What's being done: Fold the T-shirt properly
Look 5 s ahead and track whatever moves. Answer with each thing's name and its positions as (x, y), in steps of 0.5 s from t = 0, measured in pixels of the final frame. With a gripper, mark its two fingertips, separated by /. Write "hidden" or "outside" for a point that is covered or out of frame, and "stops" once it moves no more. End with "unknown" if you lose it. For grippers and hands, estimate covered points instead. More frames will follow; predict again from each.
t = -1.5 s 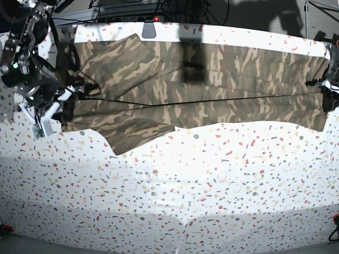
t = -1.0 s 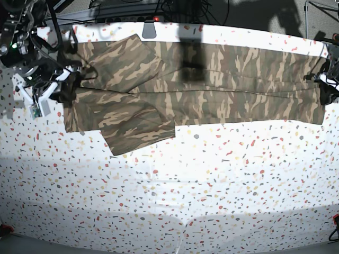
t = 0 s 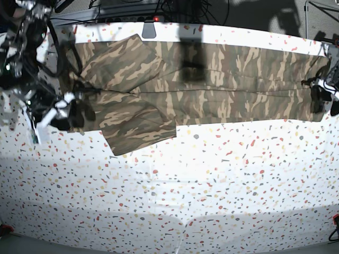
robot's left gripper: (330, 115)/(316, 113) (325, 122)/(311, 120) (324, 121)/(310, 119) (324, 121)/(310, 119) (324, 121)/(310, 119) (324, 121)/(310, 119) (324, 121)/(310, 119) (324, 121)/(310, 119) (325, 121)/(310, 118) (325, 122)/(311, 119) (328, 122)/(313, 120)
robot's right gripper: (84, 130)/(72, 135) (102, 158)/(92, 161) (108, 167)/(99, 169) (117, 158)/(108, 159) (122, 152)/(113, 153) (120, 149)/(114, 150) (114, 149)/(114, 149) (119, 153)/(118, 154) (107, 153)/(95, 156) (119, 148)/(106, 150) (122, 148)/(111, 150)

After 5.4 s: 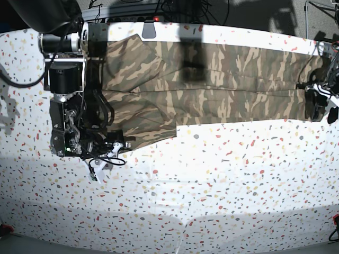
robot's left gripper: (328, 122)/(313, 120) (328, 122)/(313, 120) (328, 122)/(313, 120) (327, 119)/(313, 117) (327, 119)/(313, 117) (327, 119)/(313, 117) (327, 119)/(313, 117) (330, 122)/(316, 120) outside/(333, 111) (336, 93)/(330, 98) (328, 93)/(323, 98)
robot's right gripper: (127, 148)/(119, 149) (125, 147)/(124, 147) (122, 150)/(122, 150) (137, 133)/(136, 133) (145, 93)/(144, 93) (156, 82)/(155, 82) (160, 77)/(154, 82) (170, 95)/(159, 106) (159, 104)/(147, 115) stops

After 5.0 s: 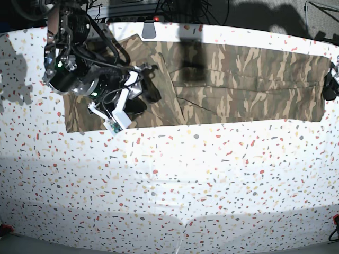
camouflage T-shirt: (189, 84) (189, 84) (189, 84) (207, 82) (223, 81) (215, 81) (203, 81) (193, 81) (190, 81) stops
robot's left gripper: (328, 93)/(323, 98) (330, 90)/(325, 95) (319, 89)/(314, 93) (316, 90)/(315, 91) outside (321, 90)/(320, 90) (280, 94)/(278, 94) (234, 88)/(233, 87) (215, 92)/(212, 91) (211, 99)/(199, 94) (239, 98)/(224, 92)
robot's right gripper: (159, 103)/(147, 114) (159, 103)/(147, 114) (159, 103)/(147, 114) (159, 103)/(148, 114) (175, 104)/(164, 116) (183, 99)/(173, 111) (183, 100)/(172, 113) (183, 100)/(173, 113) (183, 100)/(172, 112) (182, 99)/(172, 111) (123, 111)/(111, 119)

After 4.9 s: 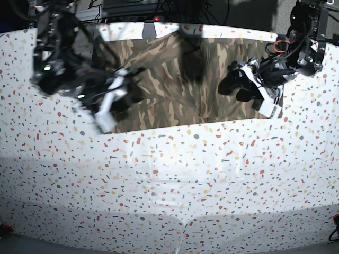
camouflage T-shirt: (190, 81) (190, 81) (190, 81) (190, 81) (190, 81) (190, 81) (183, 83) (175, 85) (166, 86) (180, 86) (199, 86)
robot's left gripper: (234, 97)/(220, 90) (245, 100)/(230, 94) (245, 100)/(230, 94) (245, 100)/(230, 94) (245, 100)/(230, 94) (245, 100)/(230, 94) (245, 100)/(230, 94) (242, 104)/(227, 96) (259, 89)/(243, 82) (253, 89)/(236, 82) (250, 89)/(233, 82)
robot's right gripper: (141, 105)/(129, 114) (93, 95)/(82, 101) (91, 98)/(81, 100) (94, 95)/(85, 97) (111, 94)/(103, 96) (125, 95)/(116, 96) (118, 101)/(117, 101) (92, 104)/(91, 104) (95, 109)/(94, 109) (132, 116)/(131, 117) (204, 101)/(204, 102)

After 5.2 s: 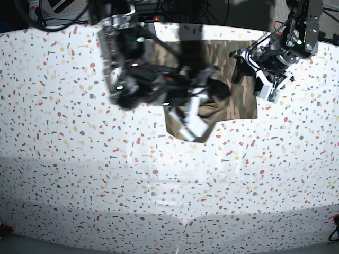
camouflage T-shirt: (207, 86) (214, 88) (216, 87) (218, 86) (220, 85) (221, 84) (221, 84) (220, 84) (220, 101) (226, 103) (228, 104)
robot's left gripper: (250, 89)/(233, 82) (250, 89)/(233, 82) (250, 89)/(233, 82) (267, 93)/(250, 85) (297, 105)/(279, 97) (319, 115)/(311, 114) (271, 89)/(271, 89) (254, 57)/(253, 57) (262, 98)/(261, 98) (259, 140)/(259, 140) (277, 151)/(277, 151)
robot's right gripper: (233, 101)/(232, 102) (264, 98)/(263, 99) (268, 99)/(268, 100) (291, 90)/(283, 106) (271, 125)/(260, 142) (222, 144)/(212, 154) (209, 141)/(209, 141) (198, 126)/(198, 126) (185, 114)/(185, 114) (191, 103)/(191, 103) (199, 103)/(199, 103)

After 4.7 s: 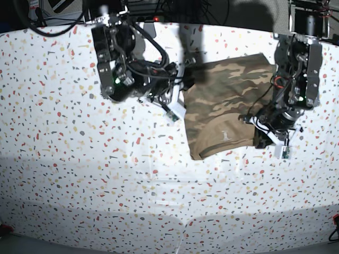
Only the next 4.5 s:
robot's left gripper: (256, 146)/(256, 146) (283, 126)/(283, 126) (267, 121)/(267, 121) (266, 132)/(266, 132) (274, 118)/(274, 118) (300, 59)/(300, 59) outside outside outside outside
robot's right gripper: (201, 92)/(201, 92) (195, 103)/(195, 103) (194, 81)/(194, 81) (192, 78)/(192, 78) (137, 95)/(137, 95) (101, 39)/(101, 39) outside outside outside outside

